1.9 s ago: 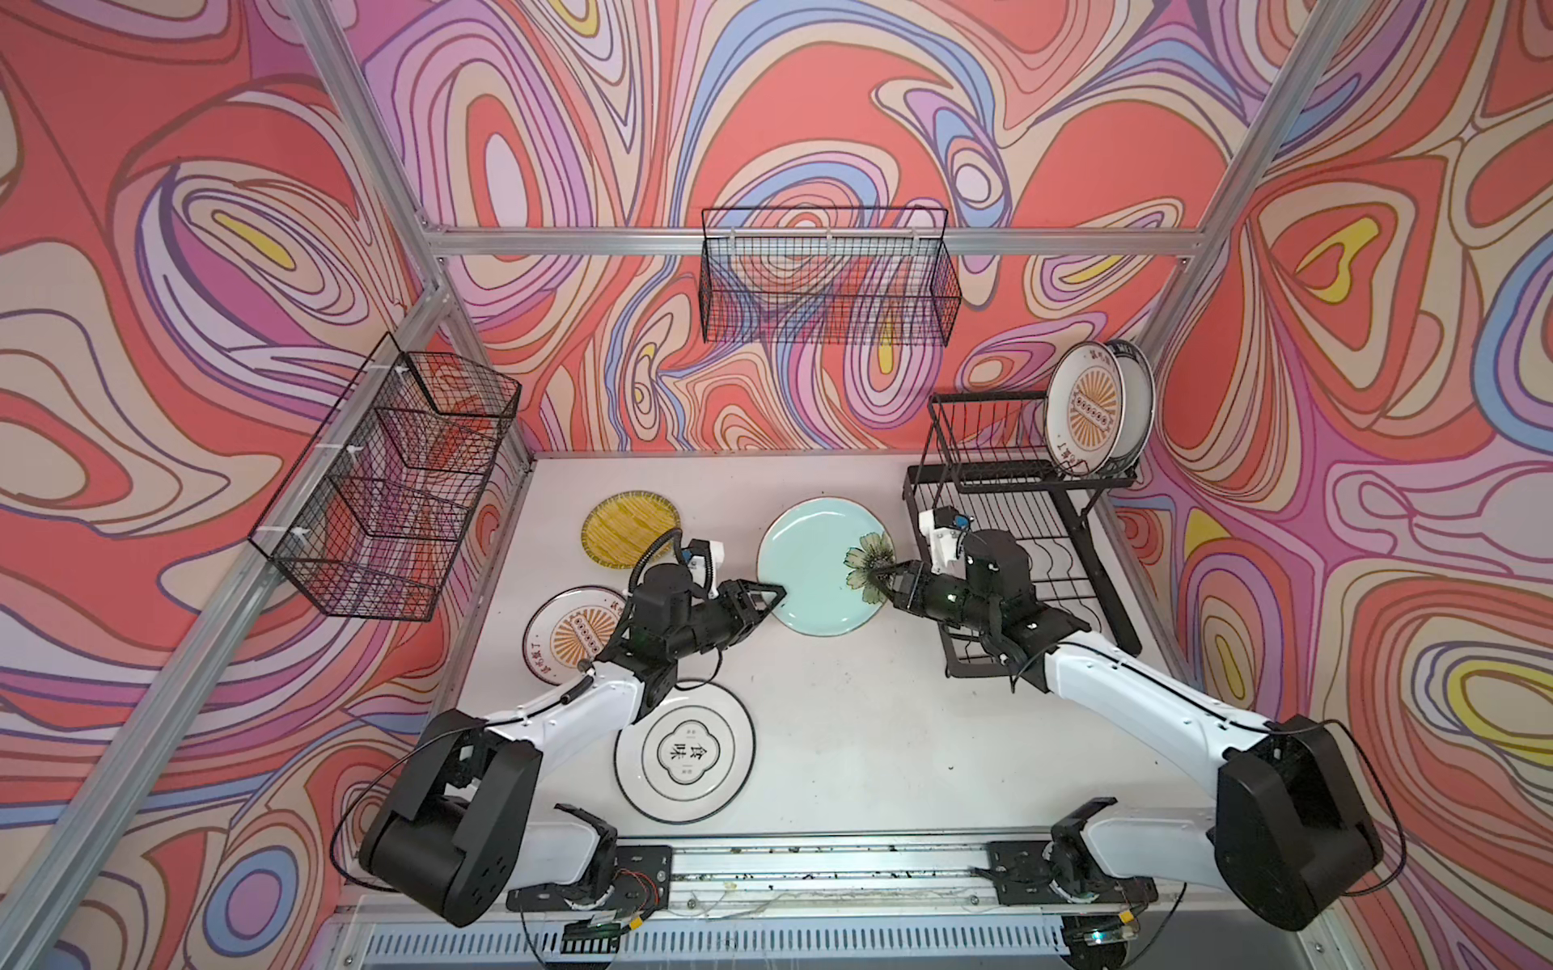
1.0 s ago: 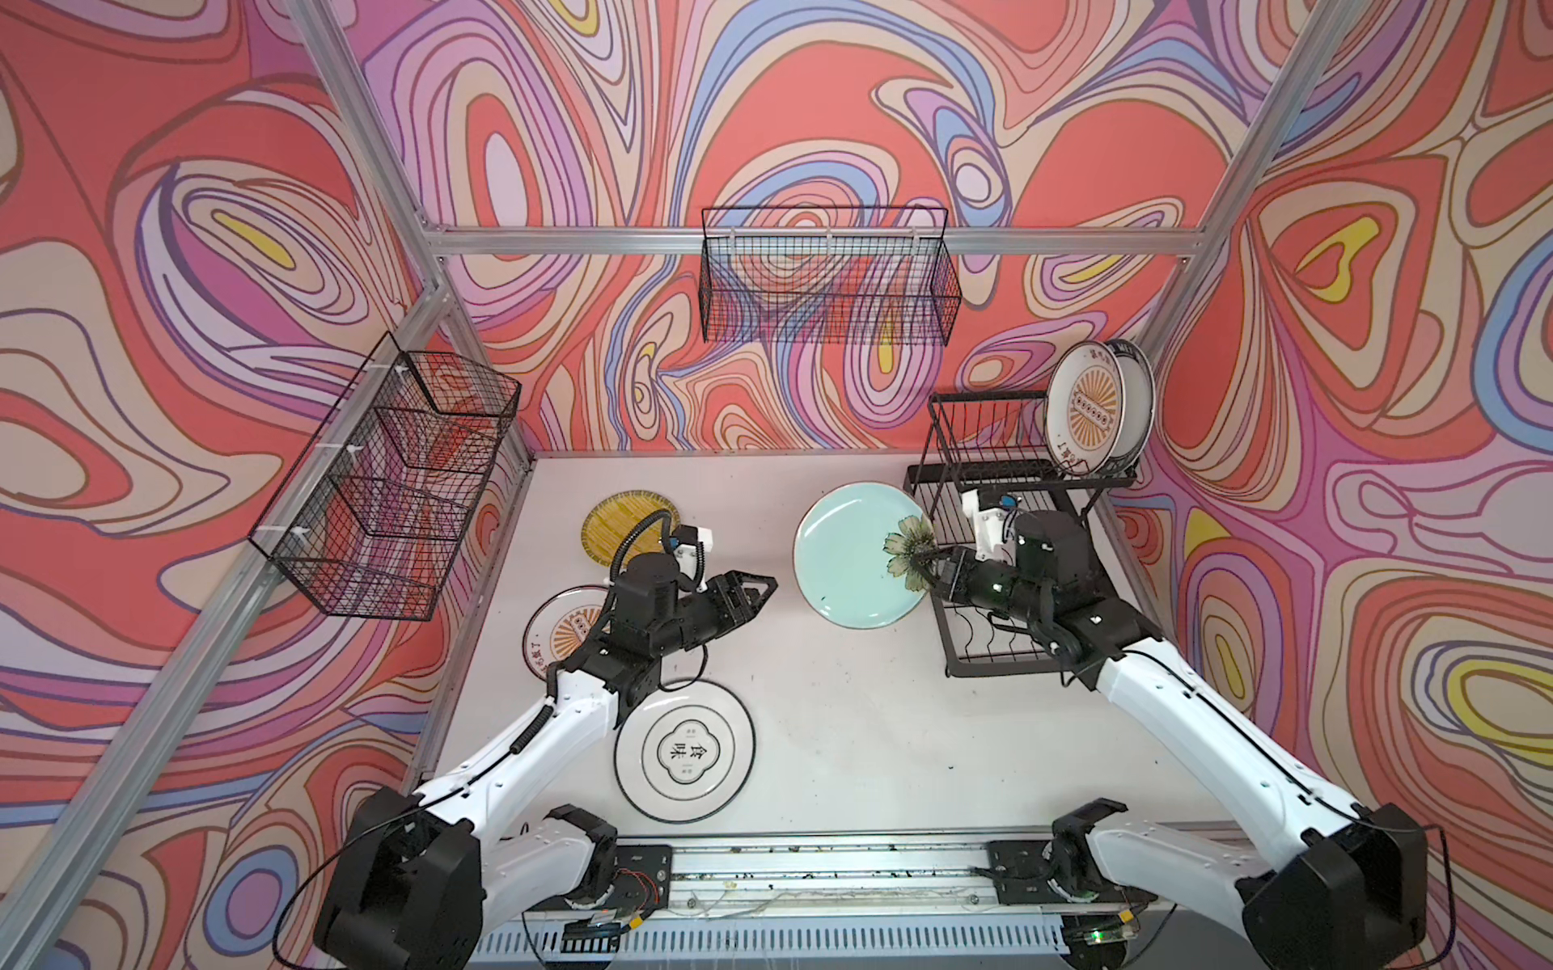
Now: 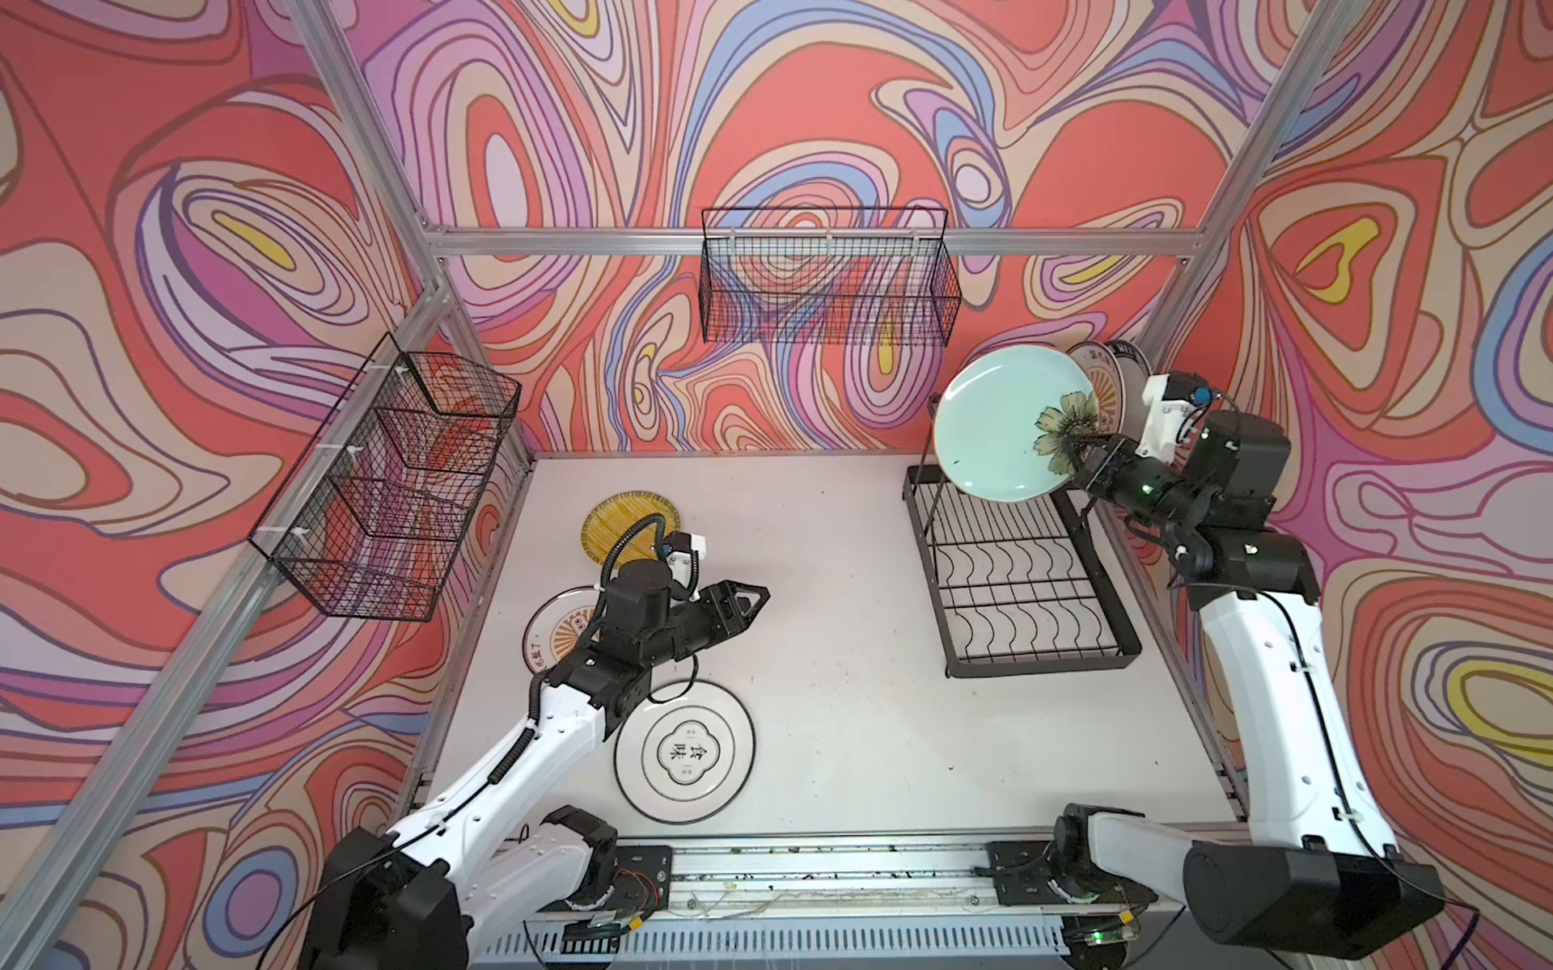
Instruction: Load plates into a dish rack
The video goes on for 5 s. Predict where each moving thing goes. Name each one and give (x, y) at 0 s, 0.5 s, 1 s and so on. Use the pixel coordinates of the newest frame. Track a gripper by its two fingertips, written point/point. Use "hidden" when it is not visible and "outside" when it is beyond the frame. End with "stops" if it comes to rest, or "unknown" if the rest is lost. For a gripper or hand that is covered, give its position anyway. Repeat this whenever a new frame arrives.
mint green flower plate: (1014, 422) (1052, 400) (1080, 384) (1086, 381) (1089, 381) (1085, 387) (1077, 390) (1079, 386) (1070, 389) stops
robot's right gripper: (1068, 439)/(1070, 440) (1110, 414)/(1112, 415) (1136, 396)/(1138, 397) (1138, 391)/(1140, 391) (1145, 378)/(1148, 379) (1129, 379)/(1131, 380) (1117, 384)/(1120, 384) (1125, 374)/(1127, 374) (1113, 376)/(1116, 376) (1117, 377)/(1120, 377) (1105, 383)/(1107, 383)

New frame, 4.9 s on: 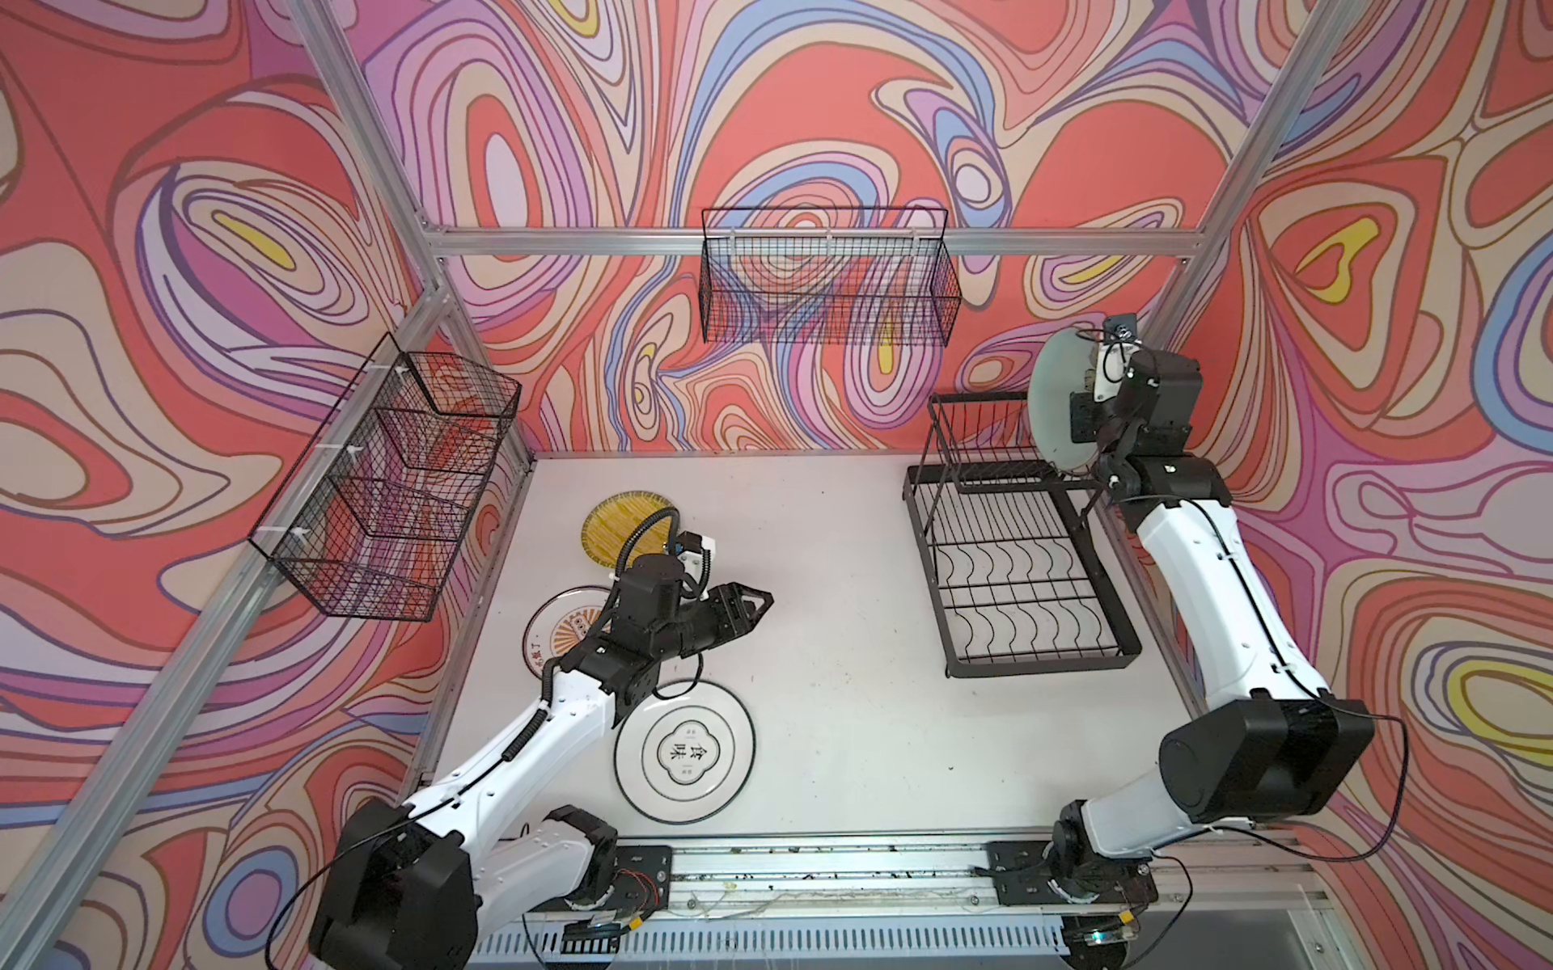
robot's left gripper: (756, 606)/(772, 599) (756, 606)/(772, 599) (756, 606)/(772, 599) (757, 601)/(773, 594) (757, 601)/(773, 594) (757, 602)/(774, 594) (753, 602)/(770, 595) (743, 606)/(762, 599) (726, 604)/(748, 598) (707, 620)/(731, 614) (697, 636)/(720, 630)
robot's right gripper: (1107, 382)/(1109, 382) (1094, 386)/(1096, 386) (1101, 384)/(1103, 384) (1088, 390)/(1090, 389) (1086, 374)/(1110, 372) (1082, 364)/(1125, 362) (1060, 356)/(1101, 355) (974, 436)/(1008, 434) (898, 504)/(929, 498) (845, 555)/(873, 548) (807, 606)/(831, 601)

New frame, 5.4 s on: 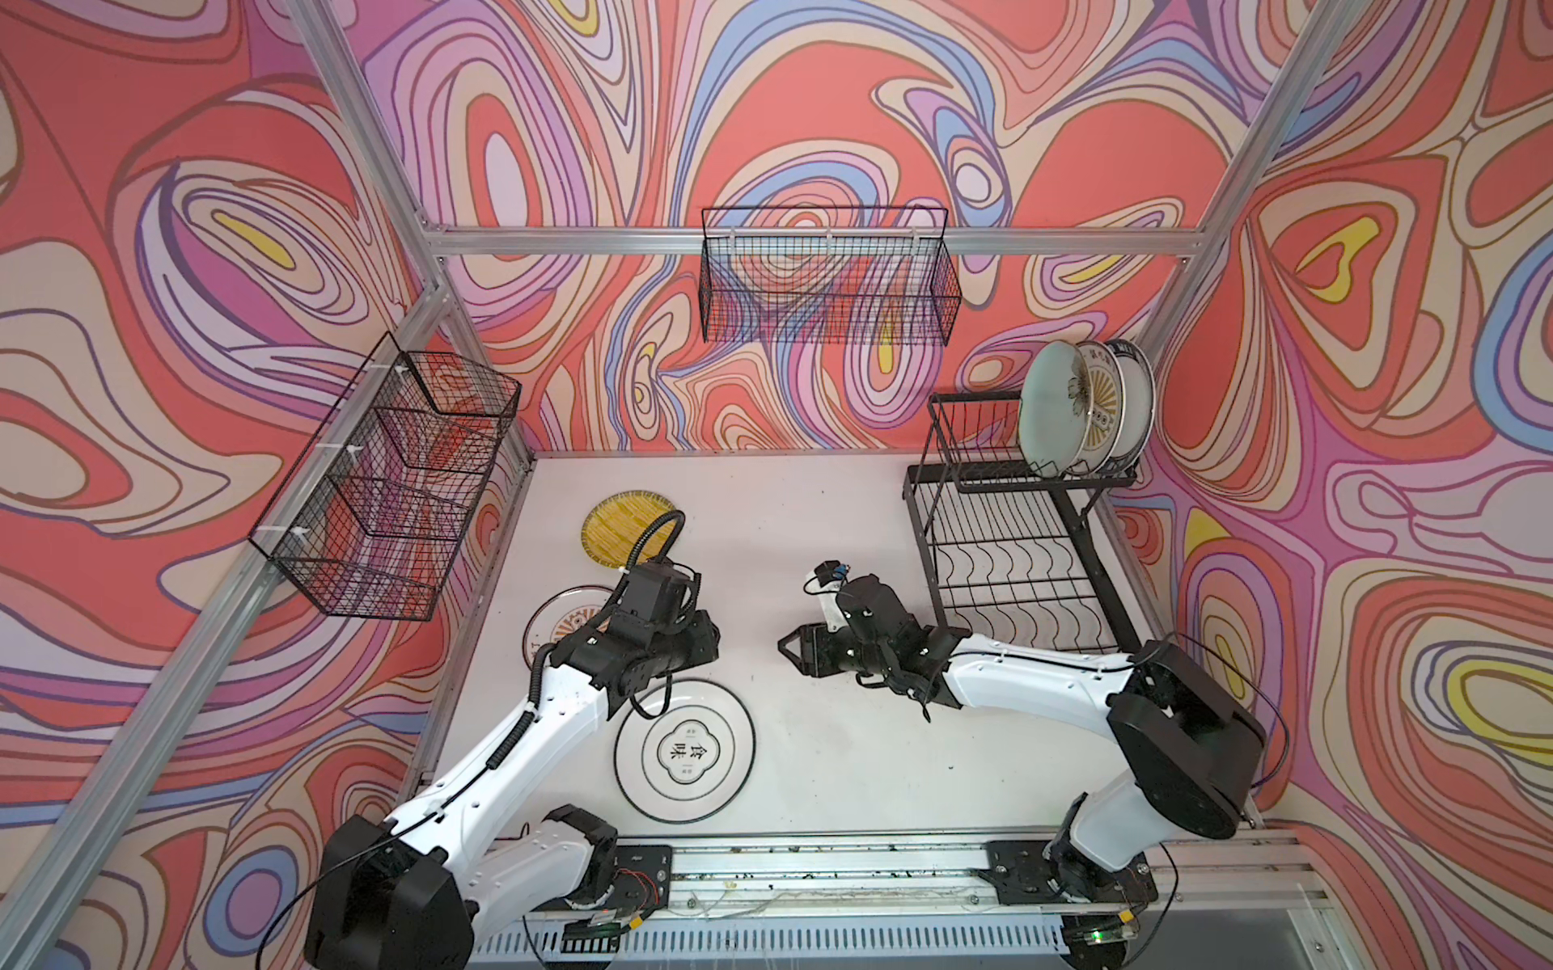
white plate with dark rim: (684, 749) (684, 749) (684, 749) (684, 749) (684, 749) (684, 749) (683, 748) (678, 740) (693, 723) (734, 686) (775, 650)
robot's right gripper: (779, 647)/(802, 642) (745, 704)/(764, 701) (733, 710)/(750, 708) (723, 709)/(738, 709) (722, 709)/(734, 709) (723, 708)/(731, 709) (724, 709)/(729, 709) (723, 705)/(724, 705) (739, 688)/(739, 688) (781, 662)/(781, 662) (821, 629)/(822, 630)

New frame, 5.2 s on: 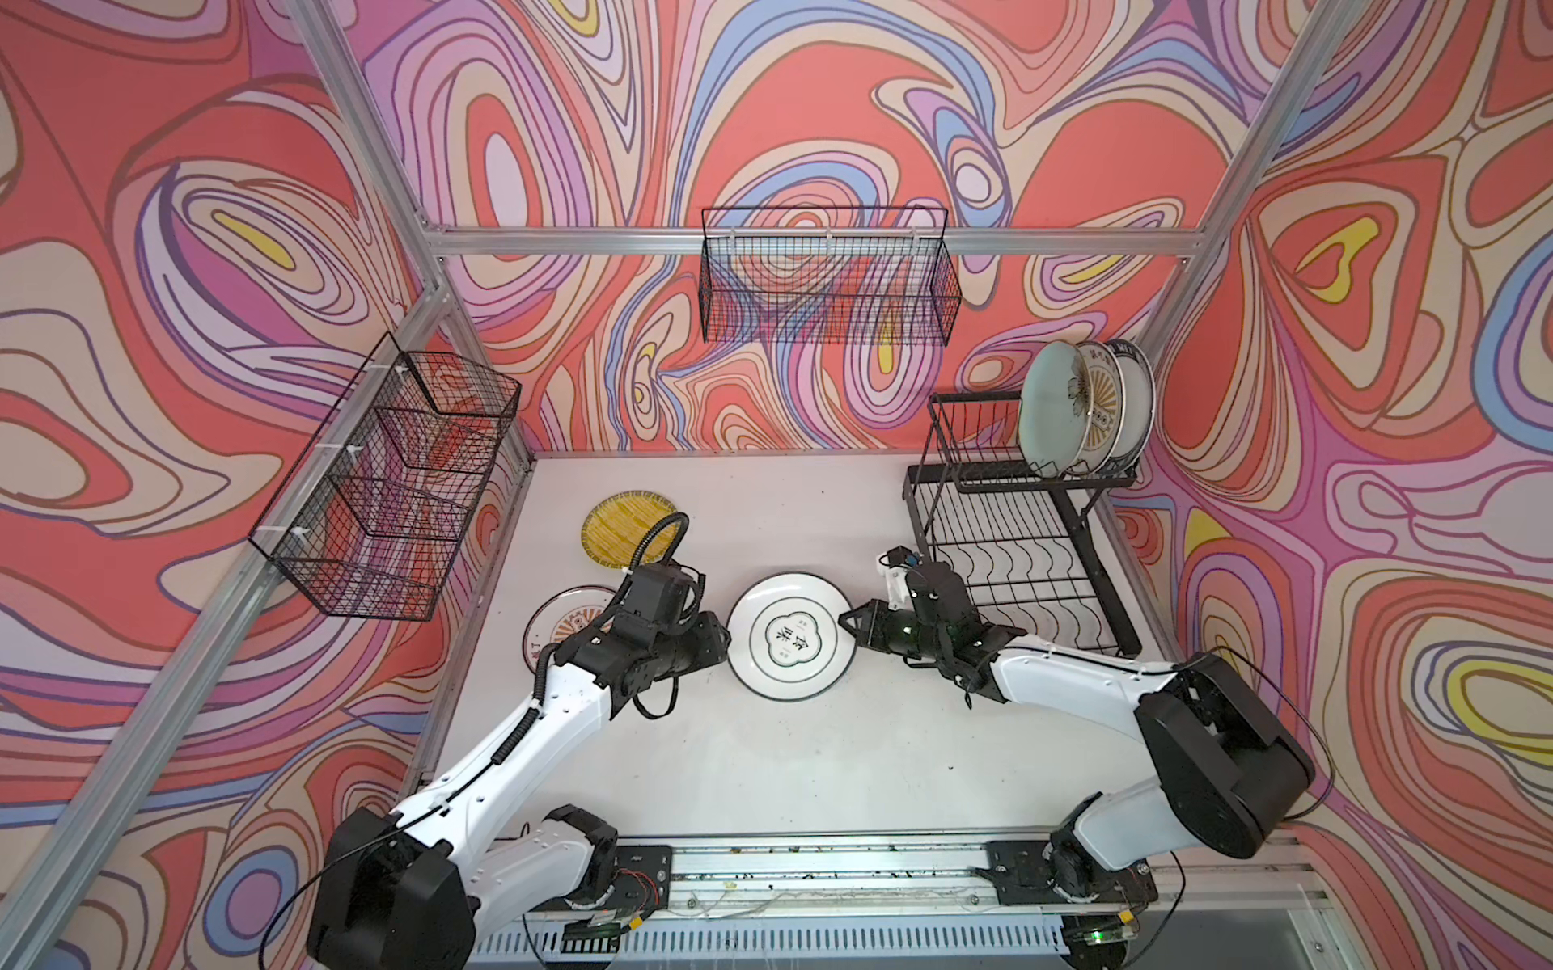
white plate with dark rim: (791, 635) (807, 623) (809, 618) (806, 618) (806, 615) (807, 613) (810, 608) (815, 602) (813, 608) (831, 606) (859, 575)
robot's left gripper: (708, 644)/(730, 637) (733, 637)/(753, 629) (748, 631)/(764, 624) (753, 631)/(764, 627) (757, 626)/(761, 624) (759, 622)/(761, 621) (765, 617)/(767, 616) (767, 613)/(769, 612) (761, 623)/(772, 617) stops
robot's right gripper: (841, 620)/(841, 620) (867, 601)/(867, 601) (863, 605)/(863, 605) (857, 605)/(857, 605) (858, 601)/(858, 602) (858, 600)/(860, 601) (852, 595)/(857, 598) (852, 592)/(853, 592) (851, 595)/(852, 595) (870, 591)/(871, 592) (895, 569)/(897, 569)

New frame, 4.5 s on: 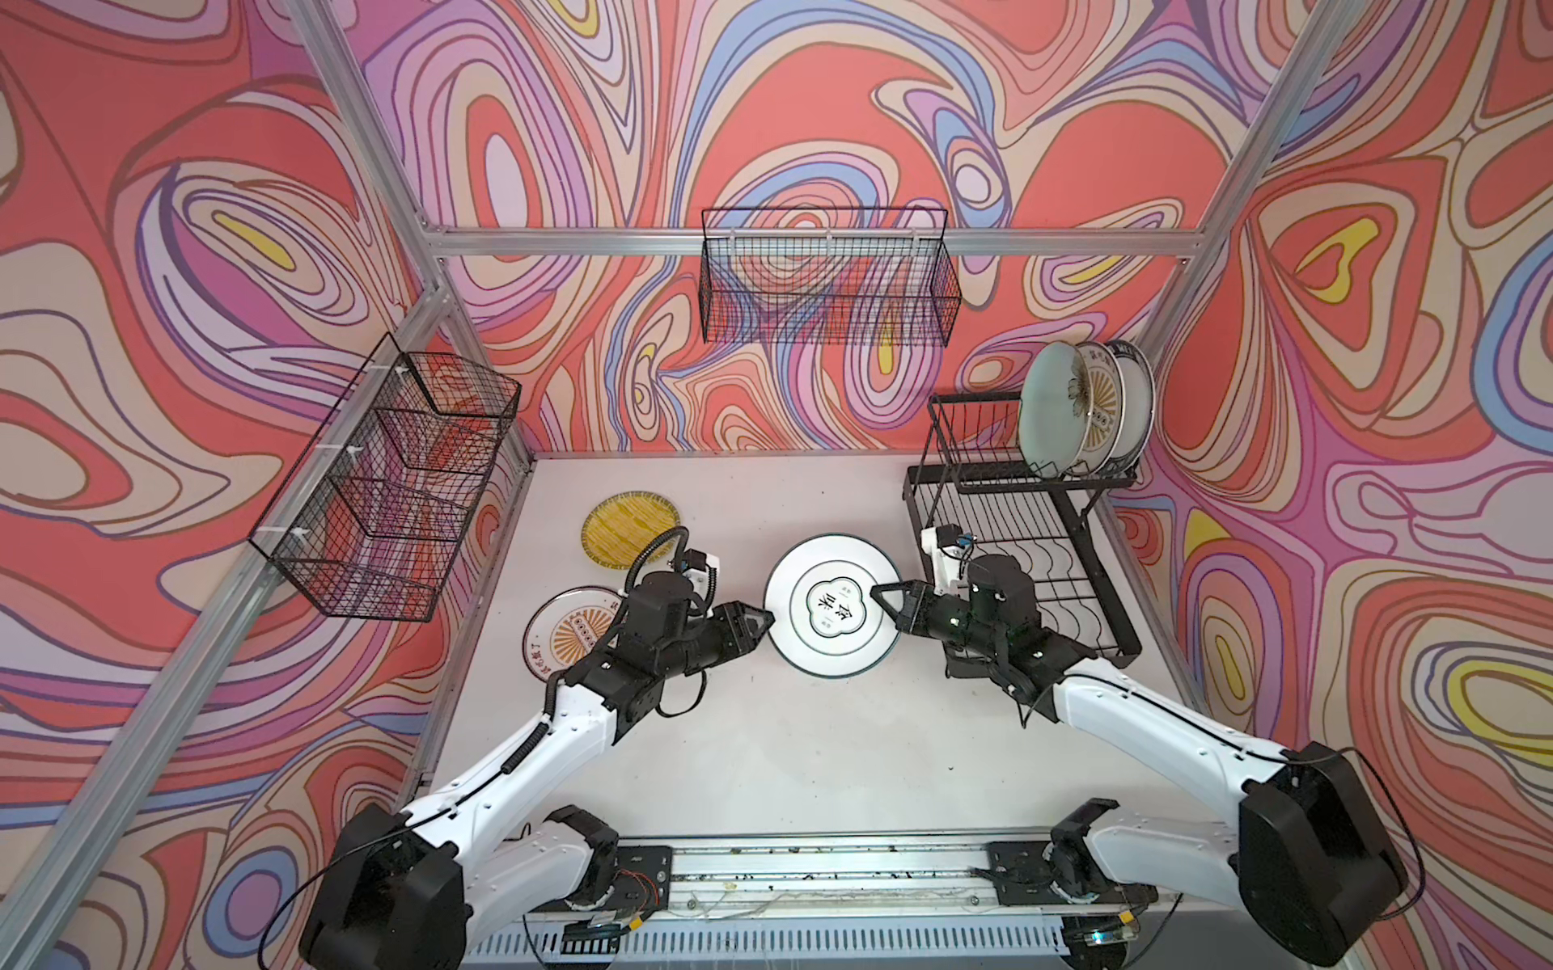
white plate with dark rim: (832, 606) (861, 571) (902, 515) (955, 464) (1002, 425) (1032, 398) (1044, 396) (1050, 397) (1046, 399) (1035, 402) (1027, 403)
robot's right gripper: (872, 591)/(873, 591) (897, 567)/(898, 567) (947, 496)/(949, 496) (1000, 447)/(1003, 447) (1046, 417)/(1049, 417) (1074, 384)/(1077, 384) (1087, 381)/(1090, 381) (1086, 381)/(1089, 381) (1082, 382)/(1085, 382) (1070, 383)/(1073, 383) (1061, 382)/(1064, 381)

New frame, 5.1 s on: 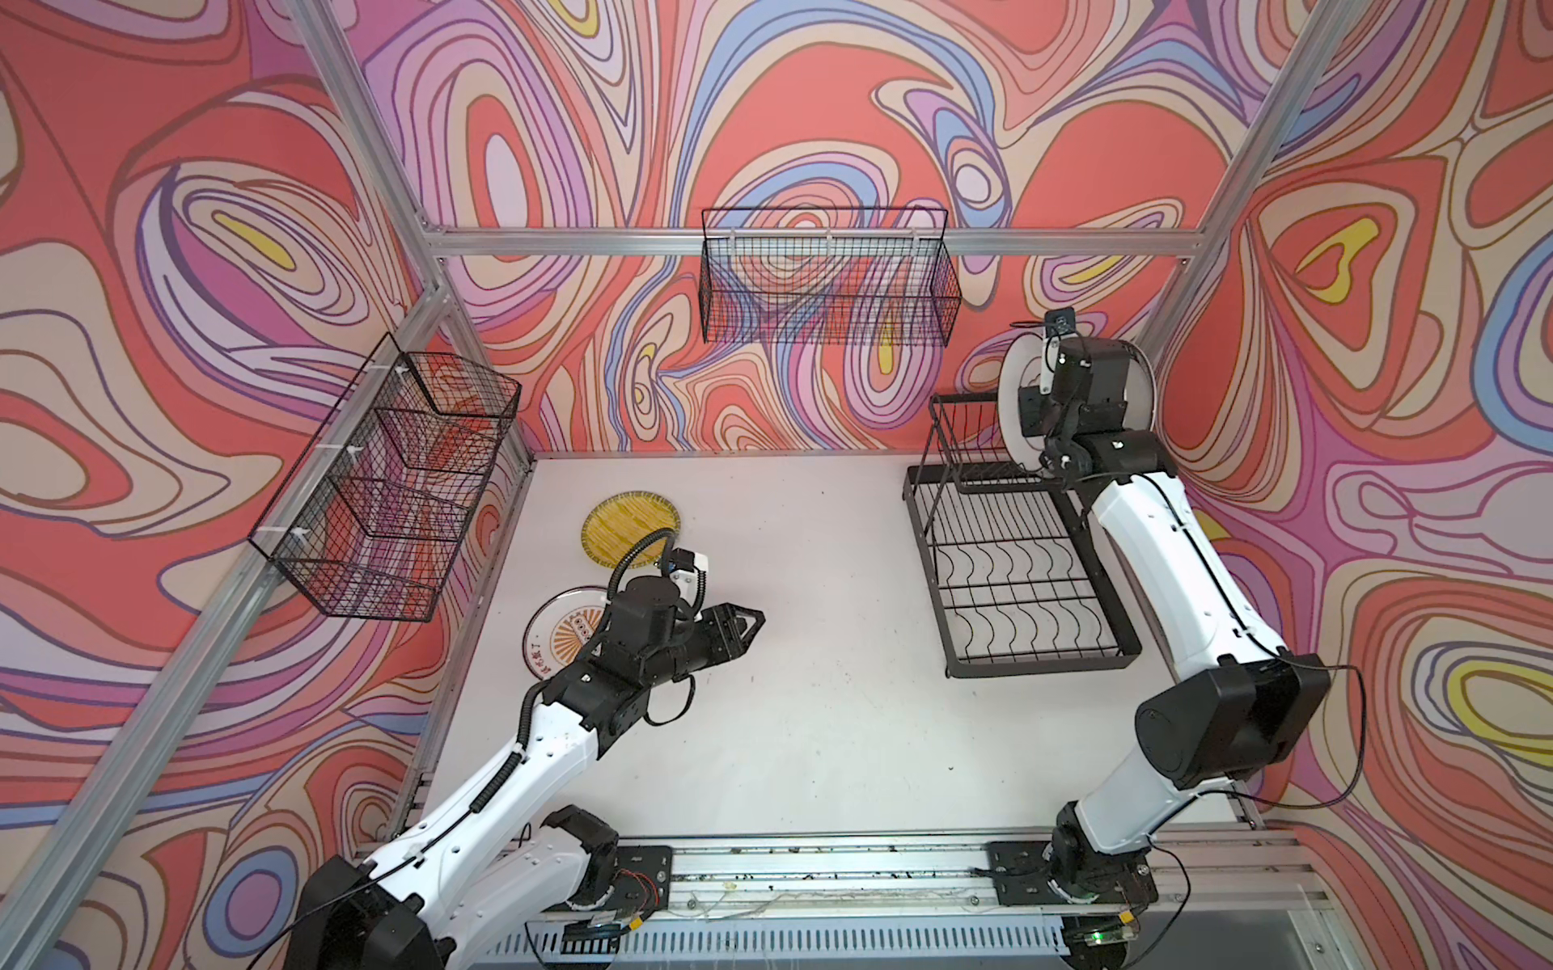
robot's right gripper: (1059, 383)/(1061, 382) (1060, 380)/(1063, 380) (1051, 387)/(1053, 386) (1049, 392)/(1054, 391) (1044, 392)/(1064, 389) (1050, 374)/(1082, 372) (1047, 357)/(1088, 355) (1008, 424)/(1039, 422) (955, 490)/(981, 484) (907, 552)/(928, 547) (844, 594)/(861, 590)

